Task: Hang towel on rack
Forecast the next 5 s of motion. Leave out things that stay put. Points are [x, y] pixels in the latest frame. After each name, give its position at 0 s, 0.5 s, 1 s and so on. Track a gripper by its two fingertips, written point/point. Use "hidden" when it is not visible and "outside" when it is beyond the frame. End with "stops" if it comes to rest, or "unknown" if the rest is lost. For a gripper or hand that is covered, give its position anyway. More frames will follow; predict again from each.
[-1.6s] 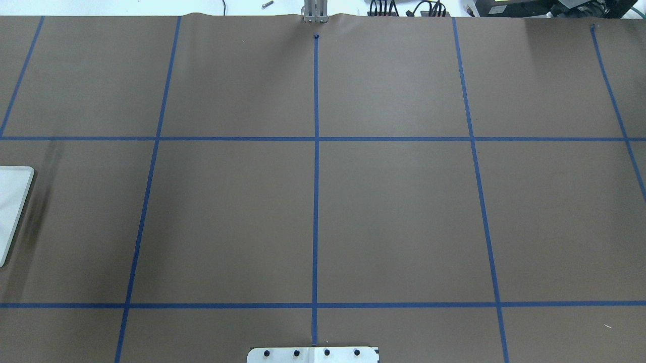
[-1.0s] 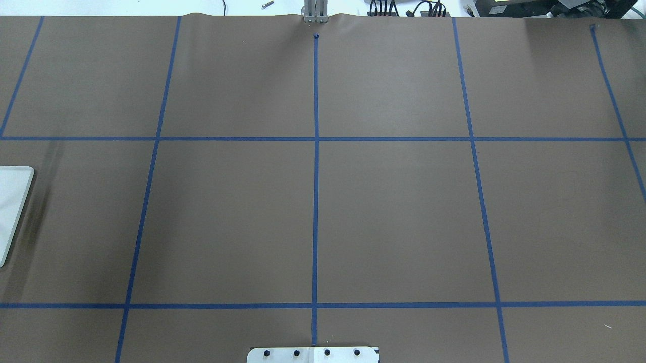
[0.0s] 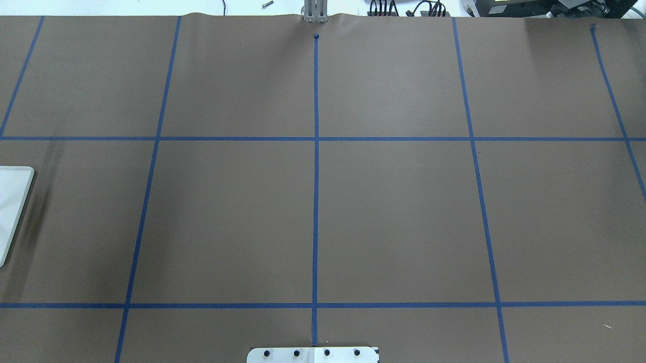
blue and grey towel: hidden hidden hidden hidden hidden hidden hidden [632, 68] [563, 55] [481, 55] [415, 62]
robot's left gripper: outside outside outside outside outside outside outside outside outside outside/[29, 26] [56, 69]/[85, 35]
robot's right gripper: outside outside outside outside outside outside outside outside [590, 19]/[591, 20] [503, 7]/[504, 8] [419, 12]/[420, 13]

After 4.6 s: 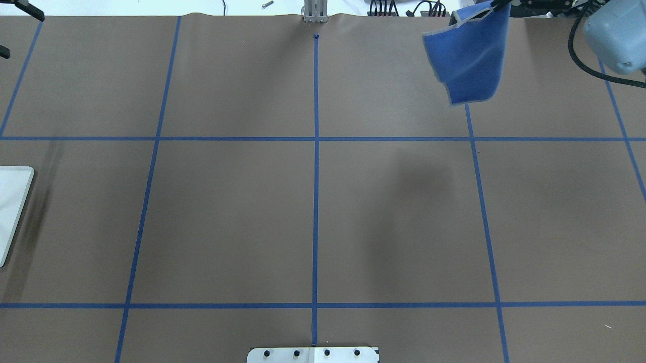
blue and grey towel: [469, 54] [406, 63] [346, 70] [300, 72] [290, 65] [282, 63] [274, 62] [272, 63] [273, 65] [265, 72] [244, 89]
robot's left gripper: [10, 61]/[41, 27] [61, 70]/[91, 36] [127, 64]/[155, 18] [186, 61]/[205, 8] [202, 61]/[217, 4] [216, 64]/[229, 8] [220, 64]/[233, 8] [230, 59]/[238, 21] [239, 53]/[242, 40] [239, 48]/[240, 47] [230, 54]/[230, 53]
robot's right gripper: [491, 7]/[491, 8] [410, 13]/[411, 15] [345, 26]/[345, 28] [295, 22]/[296, 24] [282, 13]/[283, 15] [272, 9]/[272, 10] [264, 7]/[265, 9] [259, 10]/[260, 12] [259, 11]/[260, 12] [259, 12]/[260, 13] [289, 11]/[300, 36]

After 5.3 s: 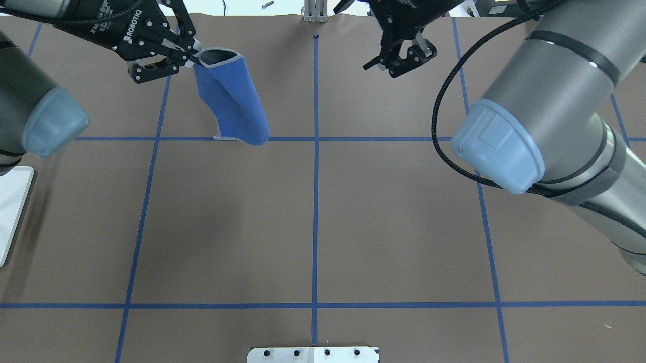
blue and grey towel: [232, 98] [174, 125] [110, 147] [40, 166] [10, 172] [10, 186] [8, 200] [6, 203] [5, 207] [4, 199] [3, 193]
robot's left gripper: [207, 67]/[207, 66] [150, 97]/[150, 96] [68, 129]/[68, 129] outside outside outside outside outside outside outside outside
robot's right gripper: [340, 14]/[365, 61] [381, 16]/[413, 69] [458, 36]/[499, 68] [506, 63]/[551, 82] [512, 65]/[557, 83] [511, 64]/[556, 82] stops

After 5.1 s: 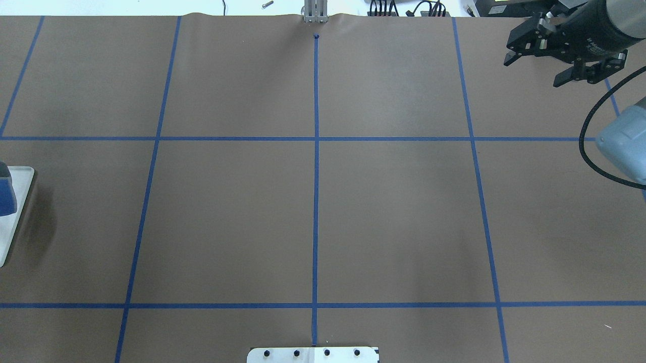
robot's right gripper: [506, 63]/[552, 82] [506, 63]/[552, 82] [506, 63]/[552, 82] [522, 59]/[568, 77] [582, 75]/[631, 78] outside outside outside outside outside outside

